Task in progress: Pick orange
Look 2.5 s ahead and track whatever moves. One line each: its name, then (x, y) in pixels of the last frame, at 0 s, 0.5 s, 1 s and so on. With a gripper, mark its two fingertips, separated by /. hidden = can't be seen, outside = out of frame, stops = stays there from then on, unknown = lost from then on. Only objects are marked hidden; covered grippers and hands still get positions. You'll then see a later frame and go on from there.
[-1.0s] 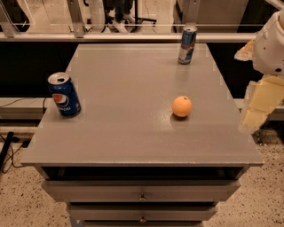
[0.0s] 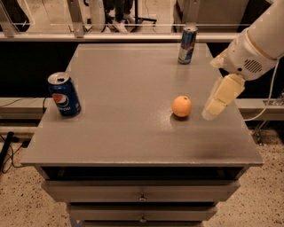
orange: (182, 106) (182, 106) (182, 106) (182, 106) (184, 104) (186, 90)
robot gripper with yellow fingers: (207, 117)/(212, 63) (186, 120)/(197, 71) (177, 124)/(190, 77) (176, 117)/(182, 92) (177, 113)/(181, 97) (180, 99)/(181, 84)

